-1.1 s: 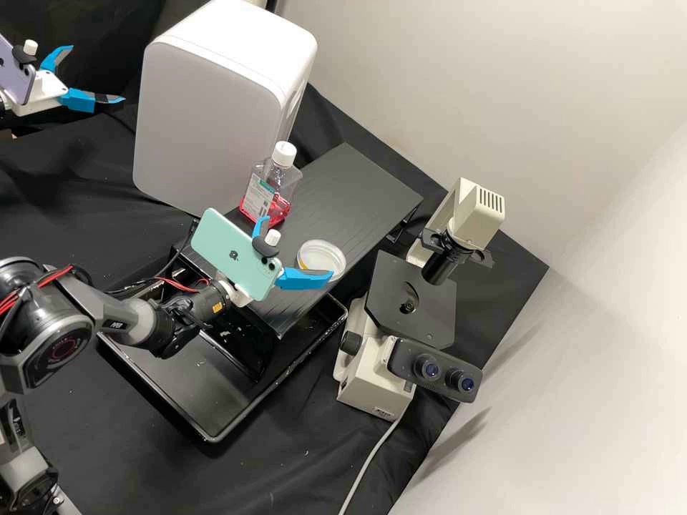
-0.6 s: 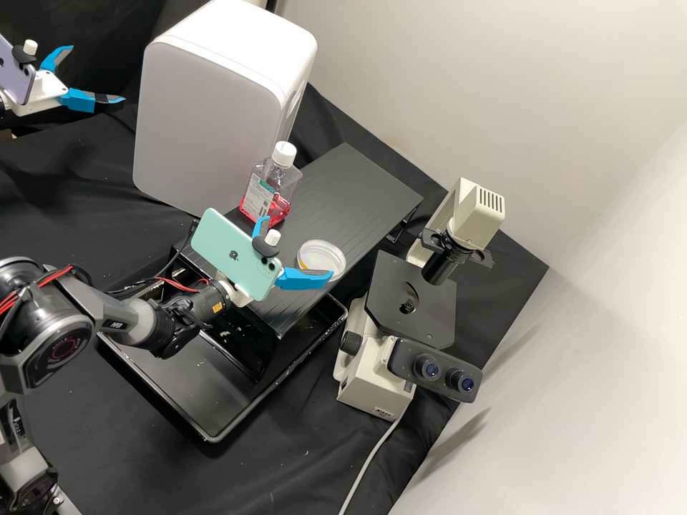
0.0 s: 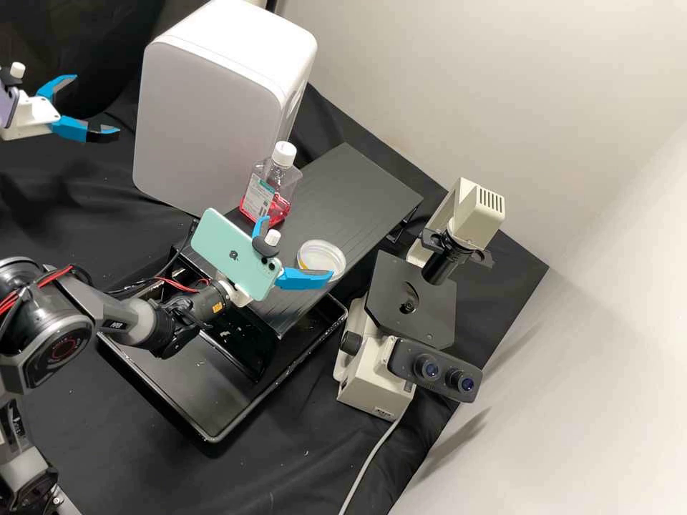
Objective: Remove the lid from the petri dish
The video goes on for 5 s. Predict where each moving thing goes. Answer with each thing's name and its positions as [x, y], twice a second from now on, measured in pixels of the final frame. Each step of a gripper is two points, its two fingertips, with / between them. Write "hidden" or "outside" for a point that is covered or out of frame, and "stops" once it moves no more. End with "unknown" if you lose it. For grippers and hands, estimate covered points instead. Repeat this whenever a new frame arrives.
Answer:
robot's left gripper: [111, 136]/[72, 86] [102, 173]/[81, 115] [94, 206]/[85, 140] [95, 241]/[100, 172] [91, 244]/[107, 188] [104, 242]/[113, 187] [116, 265]/[119, 202] [129, 266]/[124, 206] [132, 275]/[127, 213] [115, 295]/[124, 224] [116, 290]/[125, 226]

